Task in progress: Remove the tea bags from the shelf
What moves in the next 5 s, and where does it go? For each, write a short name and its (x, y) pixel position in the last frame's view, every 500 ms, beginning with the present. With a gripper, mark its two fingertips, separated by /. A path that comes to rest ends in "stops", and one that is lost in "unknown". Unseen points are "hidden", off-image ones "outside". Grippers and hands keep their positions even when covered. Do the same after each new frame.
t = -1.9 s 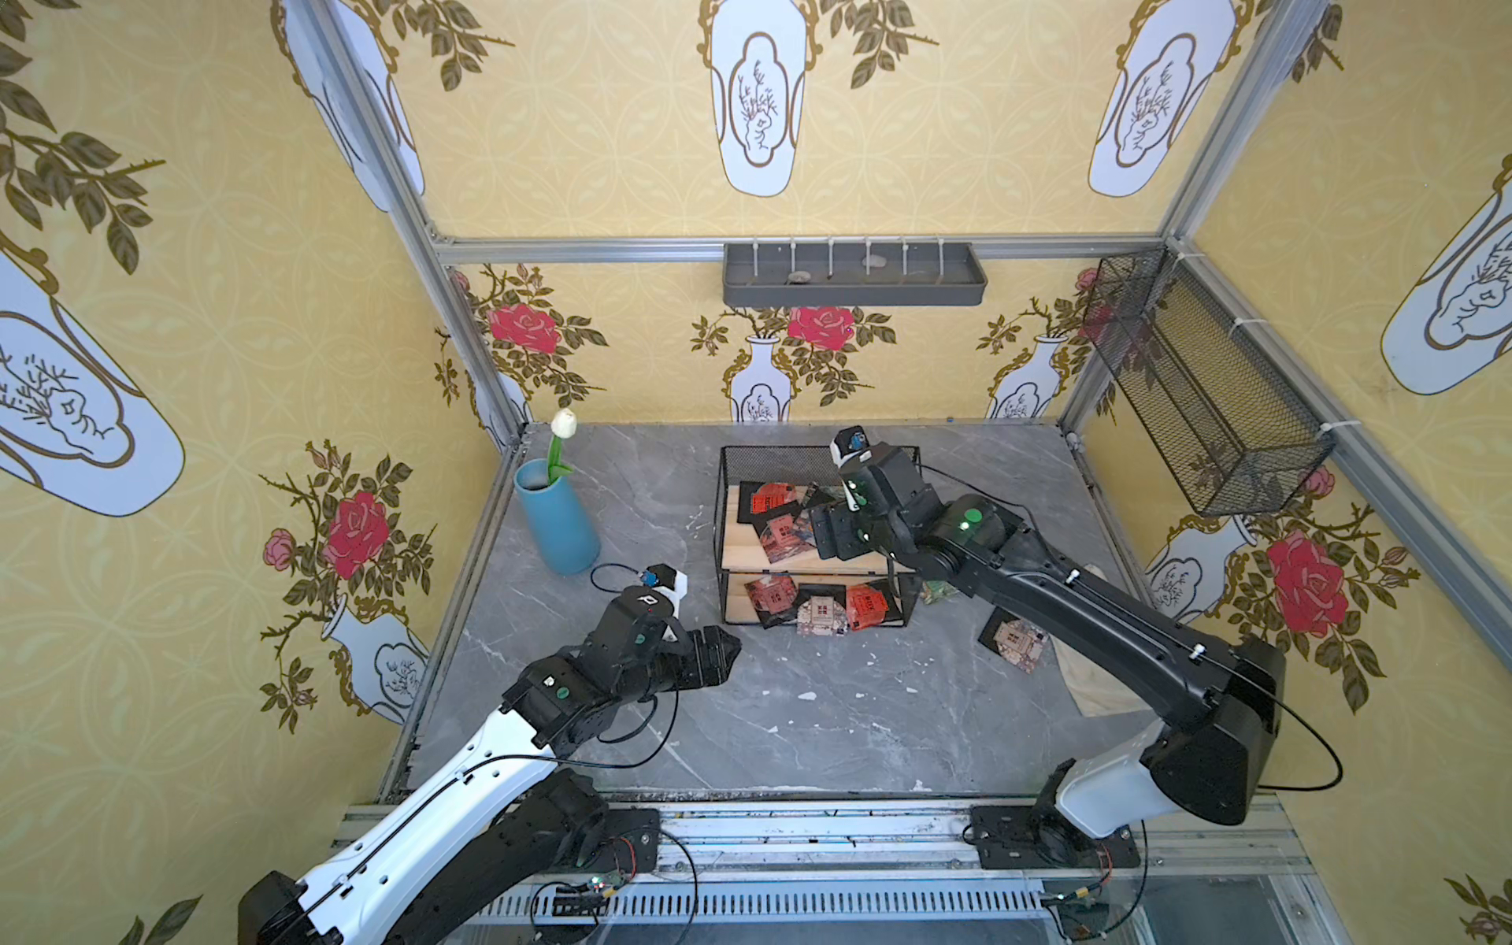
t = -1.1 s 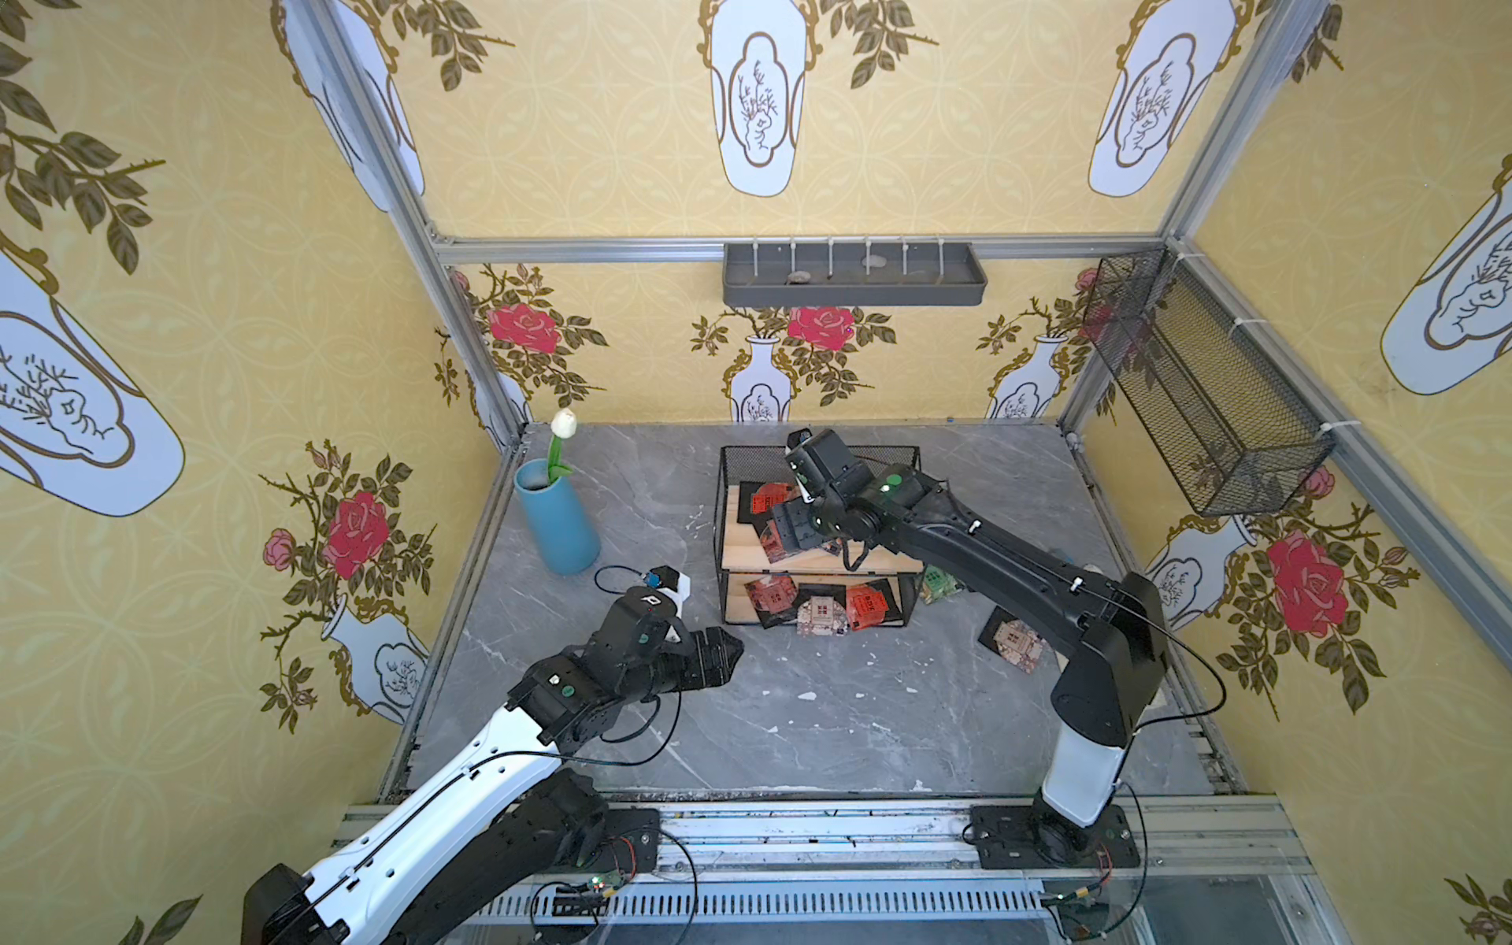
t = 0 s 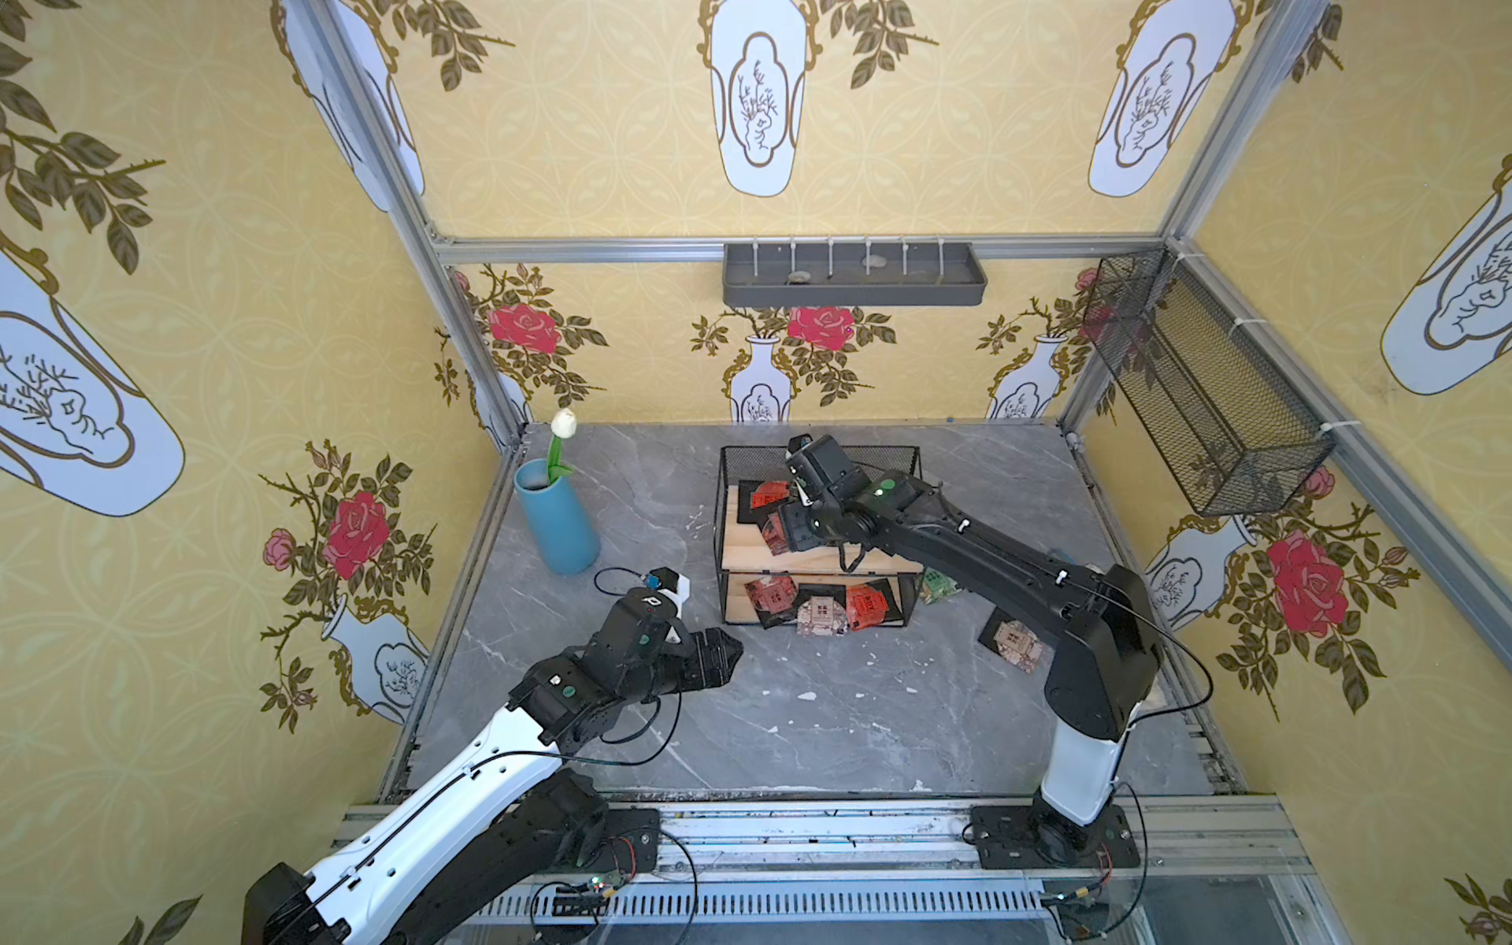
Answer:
robot's right gripper: (786, 526)/(824, 513) (797, 527)/(820, 519) (806, 525)/(812, 523) (813, 515)/(816, 515) (827, 497)/(829, 496) (841, 485)/(843, 484) (799, 528)/(801, 527) (781, 539)/(823, 518) (807, 591)/(850, 540) (810, 604)/(836, 544) (807, 588)/(830, 529)

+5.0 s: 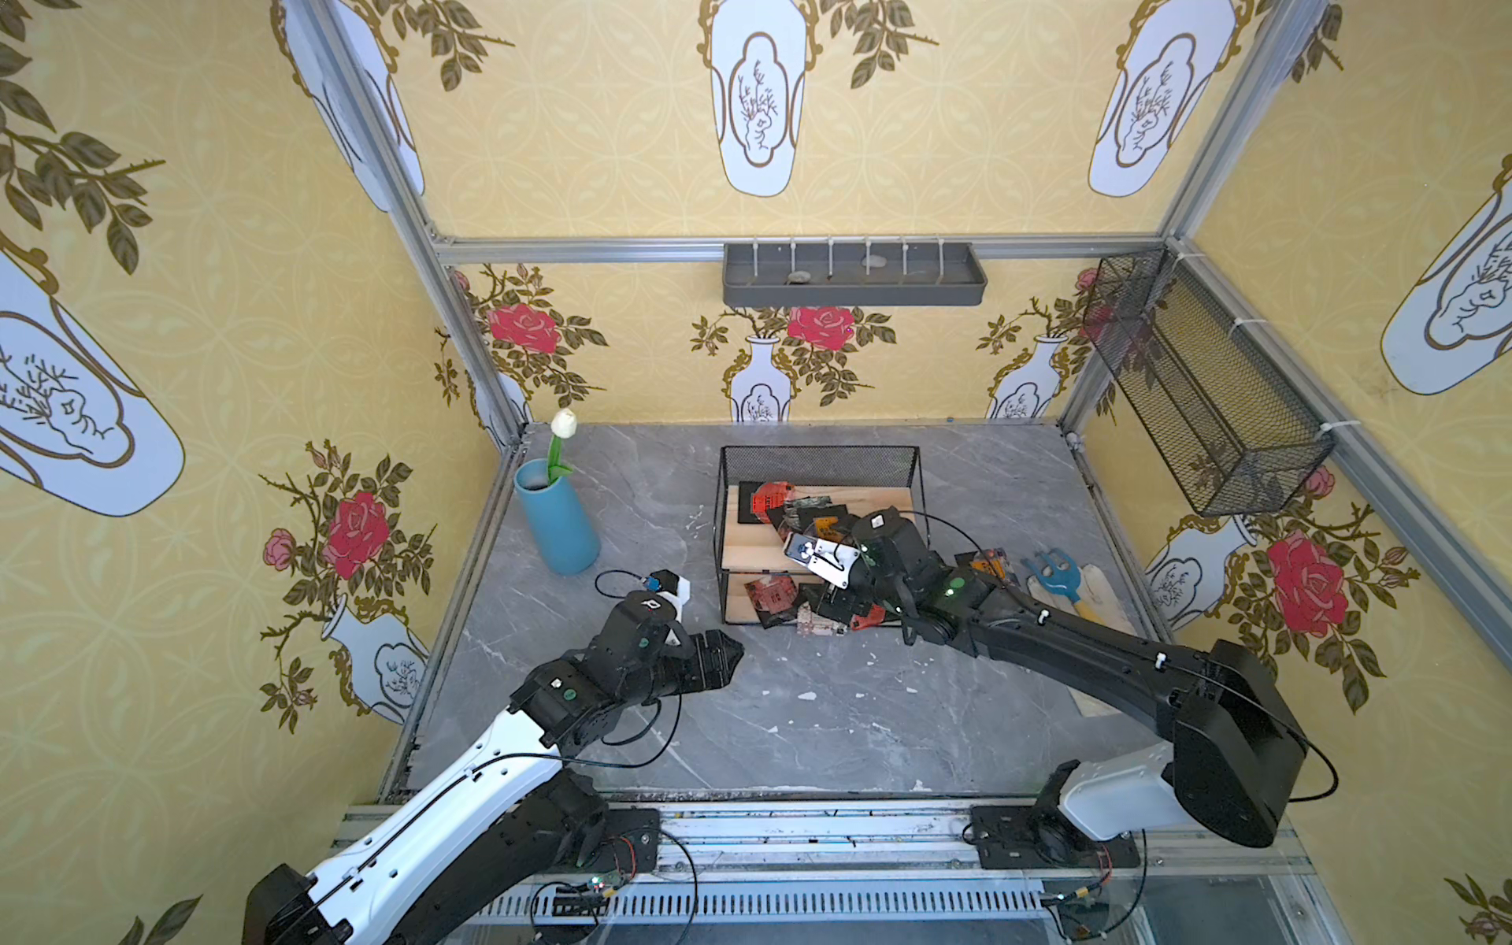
robot's right gripper: (807, 589)/(831, 530) (803, 592)/(823, 541) (811, 595)/(825, 559) (815, 578)/(821, 565) (820, 570)/(821, 567) (823, 553)/(824, 551) (826, 541)/(827, 538) (838, 583)/(840, 581) (913, 654)/(916, 653) (988, 679)/(990, 680) (1002, 688)/(1005, 689)

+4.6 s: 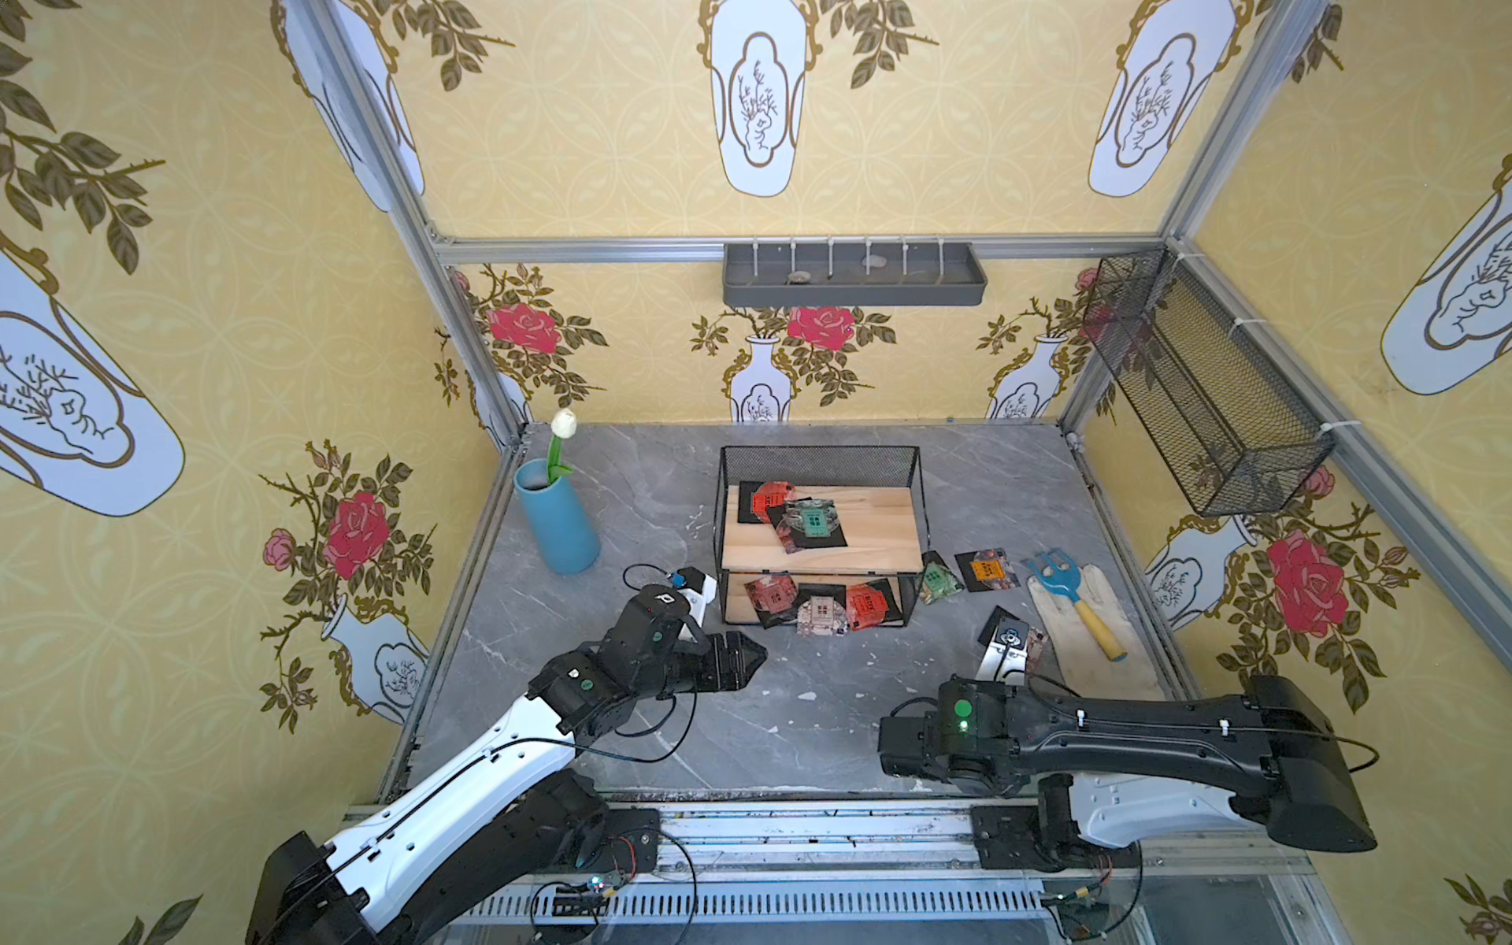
robot's right gripper: (997, 681)/(1000, 682) (994, 684)/(997, 685) (957, 656)/(959, 657) (934, 644)/(947, 648) (920, 640)/(944, 646) (884, 646)/(929, 647) (852, 613)/(905, 606) (822, 550)/(880, 540) (797, 516)/(849, 505) (784, 504)/(828, 495) (777, 511)/(821, 501)

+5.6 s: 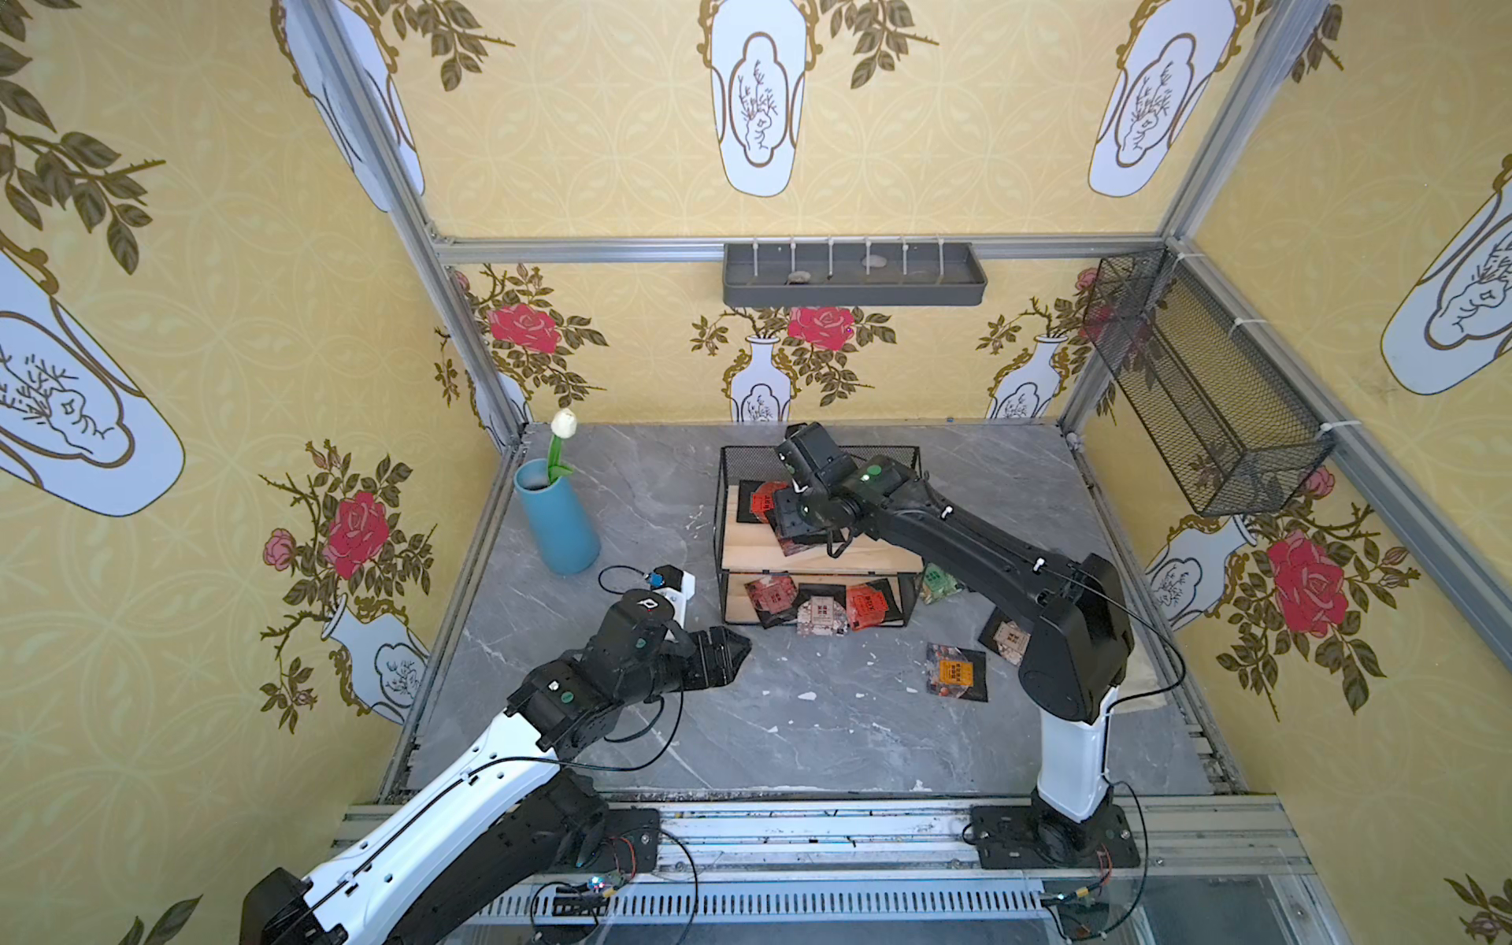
robot's right gripper: (780, 513)/(814, 505) (790, 509)/(810, 505) (790, 516)/(814, 510) (794, 538)/(843, 512) (810, 592)/(842, 536) (812, 580)/(837, 522) (812, 582)/(833, 533) (819, 590)/(835, 553) (809, 585)/(835, 525) (810, 576)/(831, 526) (815, 590)/(831, 553)

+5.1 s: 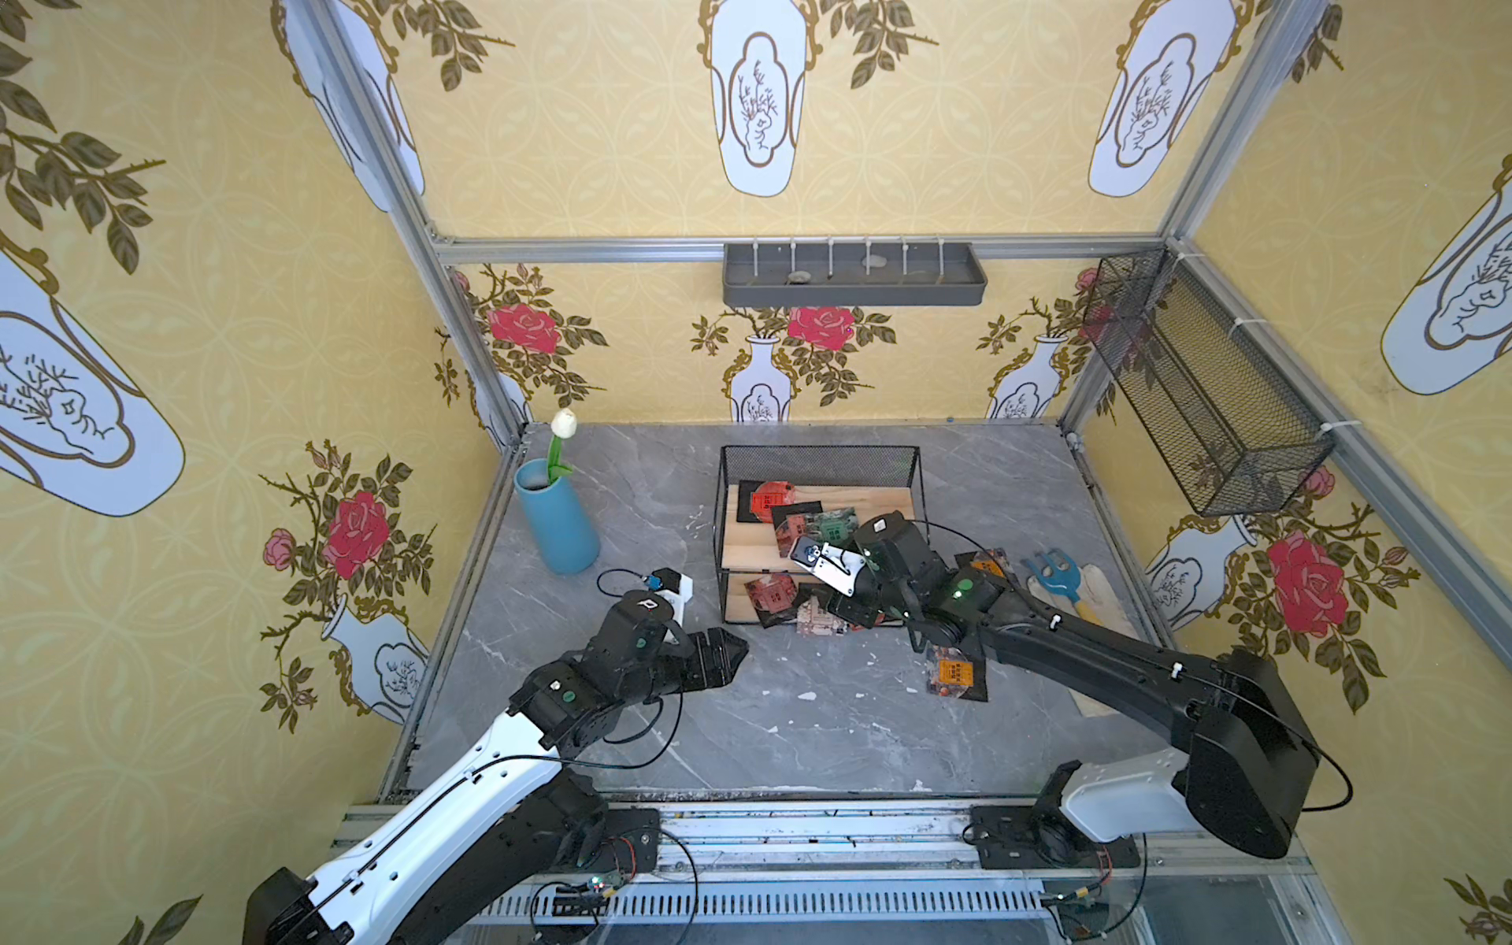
green-label tea bag: (832, 532) (832, 539) (833, 542) (834, 545) (833, 546) (832, 546) (822, 580) hidden hidden hidden hidden
robot's right gripper: (816, 592)/(832, 554) (806, 592)/(830, 534) (811, 579)/(826, 541) (817, 574)/(825, 557) (823, 561)/(824, 559) (829, 537)/(830, 534) (816, 578)/(818, 575) (852, 645)/(854, 643) (895, 672)/(898, 671) (880, 678)/(882, 677) (871, 679)/(873, 678)

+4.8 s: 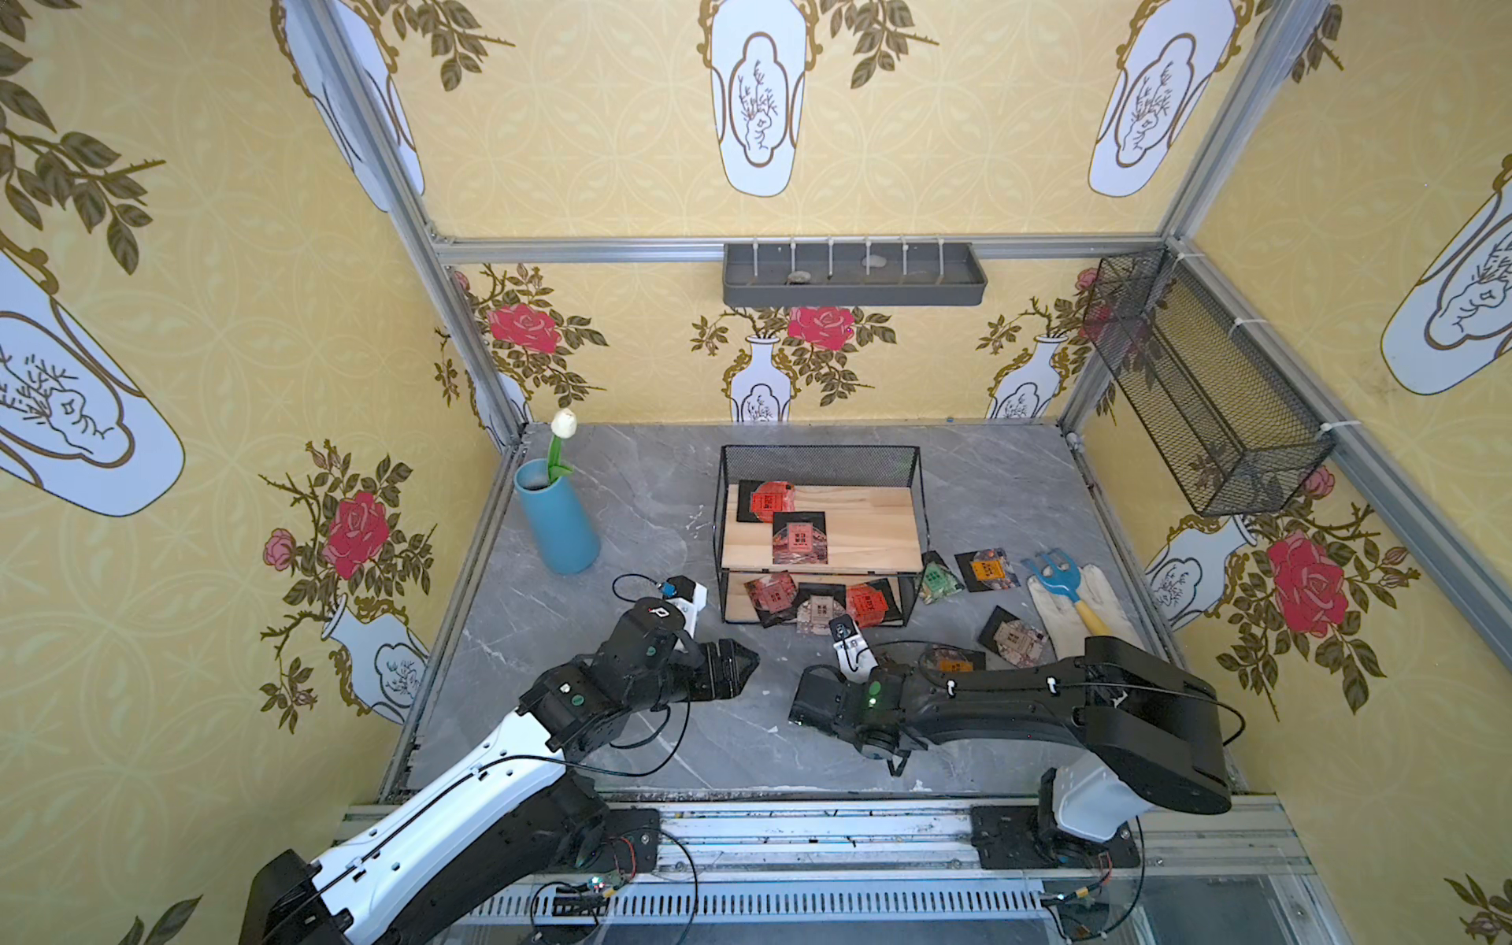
robot's right gripper: (871, 679)/(874, 678) (872, 681)/(875, 680) (855, 684)/(876, 675) (839, 681)/(865, 665) (805, 655)/(840, 622) (797, 613)/(836, 556) (808, 586)/(833, 526) (790, 591)/(808, 531) (782, 591)/(797, 536) (782, 592)/(793, 553) (788, 575)/(793, 558)

